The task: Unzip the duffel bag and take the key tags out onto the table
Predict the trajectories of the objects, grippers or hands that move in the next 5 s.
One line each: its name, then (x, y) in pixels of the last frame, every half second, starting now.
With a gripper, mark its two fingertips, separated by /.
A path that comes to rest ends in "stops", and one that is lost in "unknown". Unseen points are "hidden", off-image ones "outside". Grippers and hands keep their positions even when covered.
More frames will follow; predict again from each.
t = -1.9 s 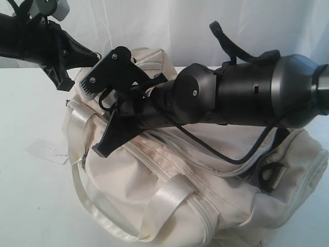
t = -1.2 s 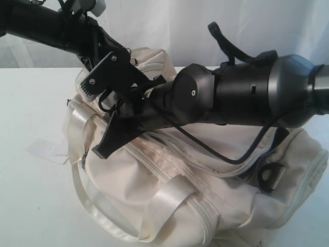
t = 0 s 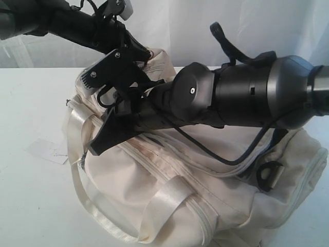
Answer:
robot's left gripper: (152, 56)/(153, 58) (168, 55)/(169, 56) (140, 41)/(156, 63) (65, 31)/(68, 34) (14, 15)/(16, 16) (10, 129)/(12, 130) (15, 122)/(17, 123) stops
robot's right gripper: (102, 124)/(104, 123) (100, 125)/(101, 123) (97, 131)/(99, 129) (97, 131)/(99, 129) (71, 126)/(101, 100) (155, 145)/(179, 116) (152, 155)/(169, 138) (158, 145)/(161, 142) (150, 136)/(159, 127) (162, 122)/(163, 121) (215, 51)/(216, 50)

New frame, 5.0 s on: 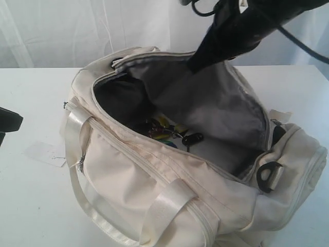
cream duffel bag: (192, 149) (194, 140) (196, 136) (194, 142) (193, 148) stops
robot's left gripper: (17, 122)/(19, 123) (18, 122)/(20, 122) (19, 122)/(21, 123) (23, 122)/(25, 123) (37, 115)/(39, 116) (39, 123)/(41, 124) (39, 129)/(41, 130) (39, 131)/(41, 132) (40, 133)/(41, 133) (61, 98)/(62, 98) (132, 67)/(134, 68)
robot's right gripper: (215, 51)/(216, 50) (261, 41)/(263, 40) (276, 28)/(277, 27) (298, 1)/outside (302, 32)/(302, 32) (319, 120)/(319, 120) (319, 143)/(319, 143) (319, 143)/(319, 143) (319, 143)/(319, 143) (319, 137)/(319, 137) (320, 133)/(321, 133)

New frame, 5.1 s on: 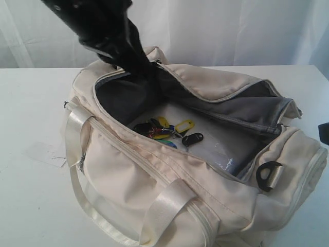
ring of coloured key tags: (168, 134) (168, 134) (168, 134) (165, 136) (160, 134) (176, 118) (176, 108) (158, 90) (114, 44) (53, 5) (16, 42)
robot's left gripper: (149, 73)/(150, 74) (175, 109)/(179, 113) (173, 121)/(199, 150) (177, 134)/(194, 153) (182, 120)/(192, 130) (187, 86)/(198, 96) (188, 73)/(199, 83) (184, 66)/(195, 77) outside/(162, 11) outside outside

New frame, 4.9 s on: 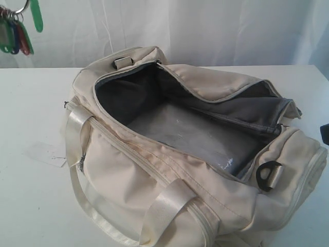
ring of coloured key tags: (16, 27) (16, 101) (14, 151) (32, 182) (46, 207) (50, 207) (59, 209) stops
robot's left gripper: outside (8, 50)/(25, 62) (23, 132)/(37, 142) (57, 161)/(66, 173) (55, 170)/(64, 183) (66, 170)/(74, 183) (67, 167)/(81, 199) (70, 157)/(87, 191) (57, 136)/(58, 137) (39, 94)/(41, 95) (40, 93)/(42, 94)

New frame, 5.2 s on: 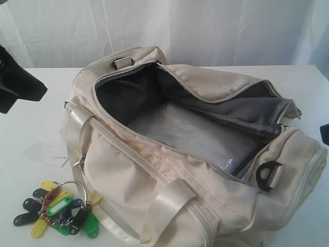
robot's left gripper: (40, 92)/(42, 93) outside outside outside outside outside outside outside outside outside outside

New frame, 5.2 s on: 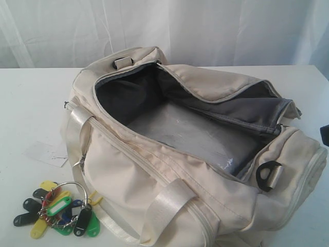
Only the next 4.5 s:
robot's right gripper: (324, 137)/(324, 137) (324, 137)/(324, 137) outside outside outside outside outside outside outside outside

